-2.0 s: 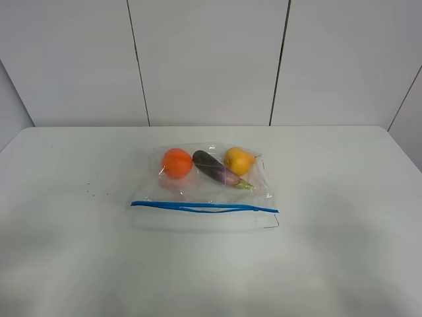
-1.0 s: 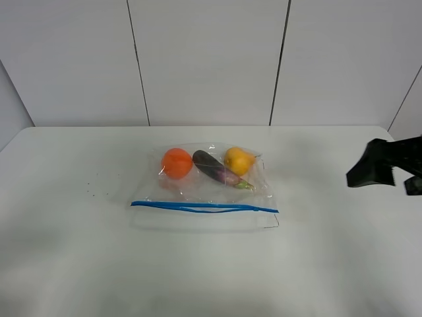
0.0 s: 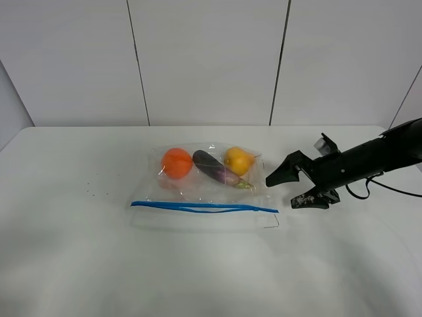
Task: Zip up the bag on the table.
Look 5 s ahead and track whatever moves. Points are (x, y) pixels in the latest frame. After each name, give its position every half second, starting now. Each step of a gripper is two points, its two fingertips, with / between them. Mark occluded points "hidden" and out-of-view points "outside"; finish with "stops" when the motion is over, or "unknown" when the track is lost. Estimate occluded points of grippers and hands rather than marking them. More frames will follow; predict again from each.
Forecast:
clear zip bag with blue zipper: (205, 180) (205, 180) (205, 180) (205, 179) (204, 176) (203, 176) (202, 176) (200, 166) (199, 165) stops
yellow pear: (239, 161) (239, 161) (239, 161) (239, 161) (239, 160) (238, 161) (240, 164) (244, 165) (245, 168) stops
right gripper: (266, 183)/(291, 205) (264, 186)/(280, 209) (256, 191)/(269, 210) (260, 195)/(271, 210) (263, 199)/(268, 207) (264, 201)/(267, 205) (261, 197)/(263, 202) (262, 179)/(264, 184) (260, 174)/(262, 179) (258, 171)/(260, 176) (258, 169)/(260, 175)

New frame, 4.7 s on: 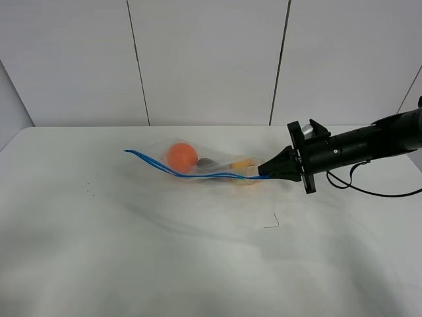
left gripper: outside outside (120, 147)/(89, 176) (224, 161)/(200, 198) (275, 159)/(255, 196) (263, 168)/(251, 199) (256, 173)/(249, 191) (255, 178)/(252, 185) (248, 173)/(246, 178) (238, 164)/(236, 169) (209, 153)/(207, 158)

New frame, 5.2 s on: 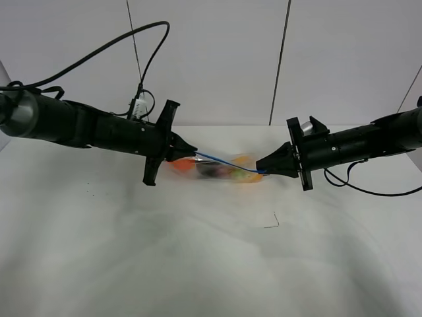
left gripper: (198, 149)/(196, 154) (156, 145)/(155, 150) (133, 142)/(131, 148) (123, 126)/(109, 151) (85, 132)/(58, 140) (70, 154)/(34, 152) (47, 183)/(10, 176) (14, 245)/(0, 237) outside outside outside
right gripper: (256, 165)/(258, 170) (255, 166)/(257, 171) (255, 168)/(256, 173) (257, 171)/(259, 176) (257, 171)/(259, 176) (257, 172)/(259, 177) (258, 172)/(259, 177) (258, 172)/(260, 177) (258, 172)/(260, 178) (258, 173)/(260, 178) (261, 172)/(266, 178)

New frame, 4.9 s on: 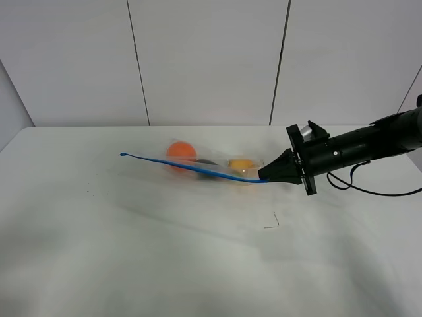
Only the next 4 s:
clear zip bag with blue zipper: (197, 164) (198, 184) (199, 196) stops
orange: (181, 156) (177, 165) (176, 169) (178, 166) stops
purple eggplant: (212, 171) (213, 180) (214, 184) stops
right gripper: (258, 173)/(260, 178) (277, 166)/(296, 177) (309, 158)/(344, 167) (350, 165)/(396, 165) (386, 230)/(416, 232) outside outside outside outside

